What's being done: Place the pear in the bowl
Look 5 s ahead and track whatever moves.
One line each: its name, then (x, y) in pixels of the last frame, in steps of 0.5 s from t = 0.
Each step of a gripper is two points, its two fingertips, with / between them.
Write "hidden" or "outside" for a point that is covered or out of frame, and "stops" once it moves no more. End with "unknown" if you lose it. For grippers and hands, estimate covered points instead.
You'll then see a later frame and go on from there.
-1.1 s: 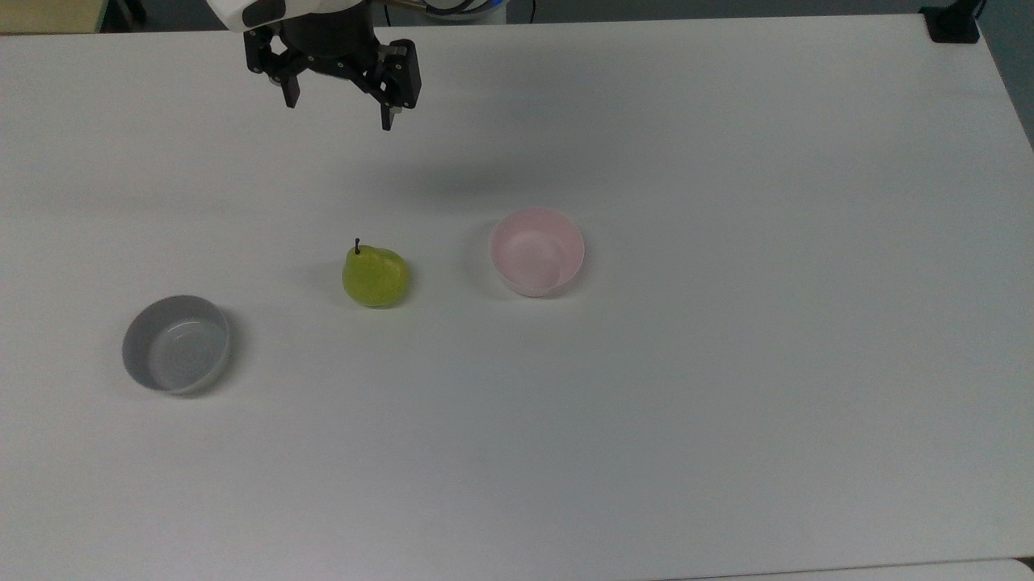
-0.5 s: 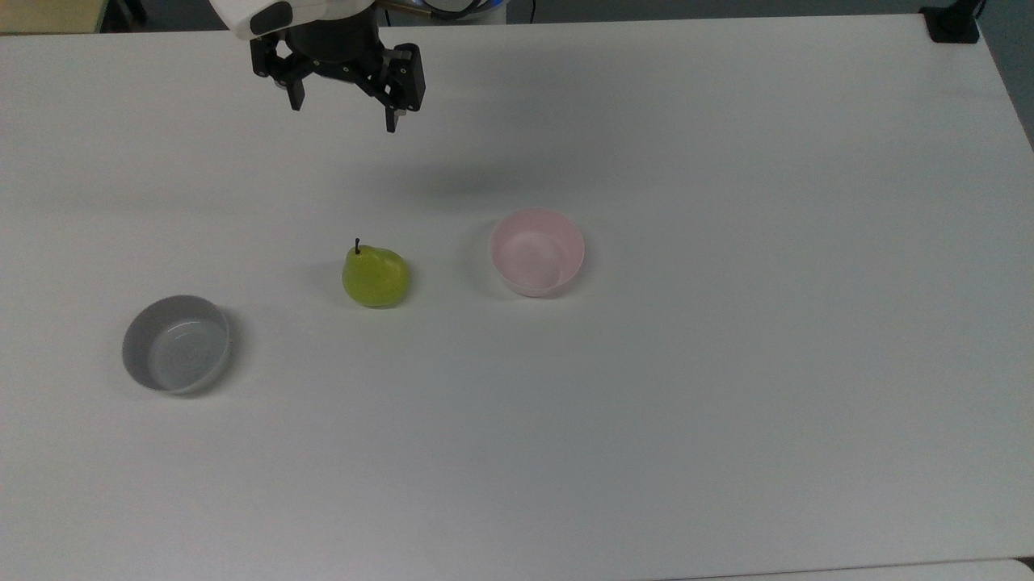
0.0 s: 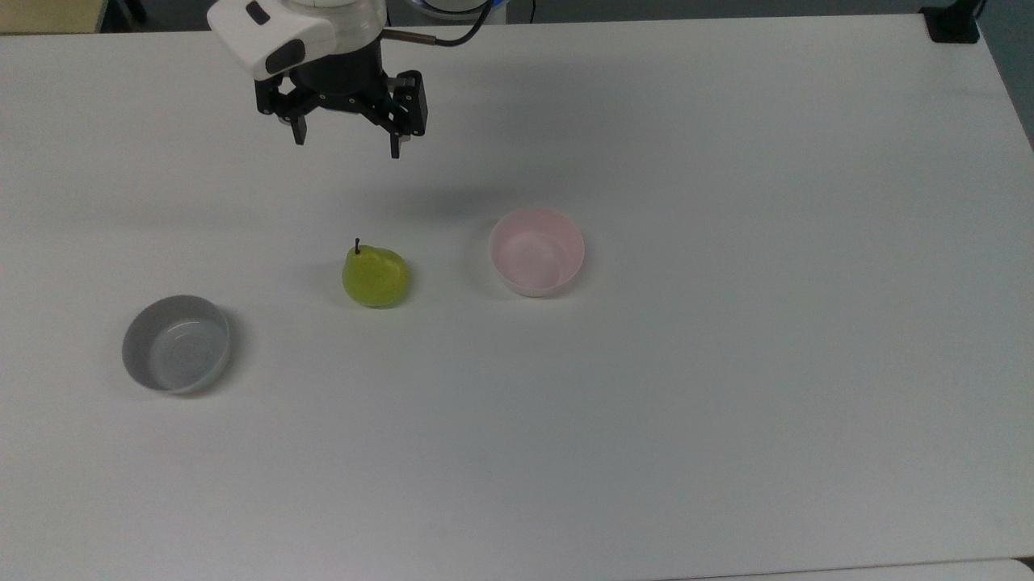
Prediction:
green pear: (375, 276) (375, 276) (375, 276) (375, 276) (375, 276) (362, 232) (357, 199) (437, 189) (508, 194) (543, 202) (536, 223)
black two-finger gripper: (299, 144)/(394, 157) (315, 202)/(405, 207) (331, 258)/(413, 259) (336, 278)/(412, 278) (339, 281)/(407, 281) (324, 237)/(401, 238) (317, 202)/(400, 205) (398, 195)/(479, 193) (471, 203)/(547, 196) (509, 212)/(578, 204) (504, 233)/(572, 225)

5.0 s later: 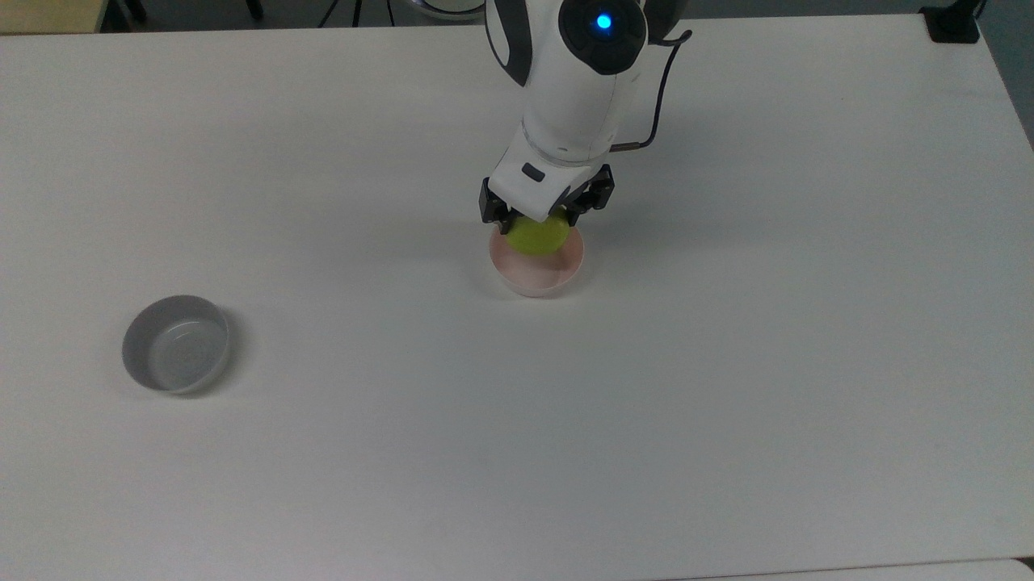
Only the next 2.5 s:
green pear: (536, 223) (535, 236) (536, 251) stops
black two-finger gripper: (504, 232)/(572, 224) (502, 244)/(569, 236) (499, 244)/(571, 237) (493, 239)/(568, 234) (445, 194)/(530, 195) (381, 129)/(477, 132)

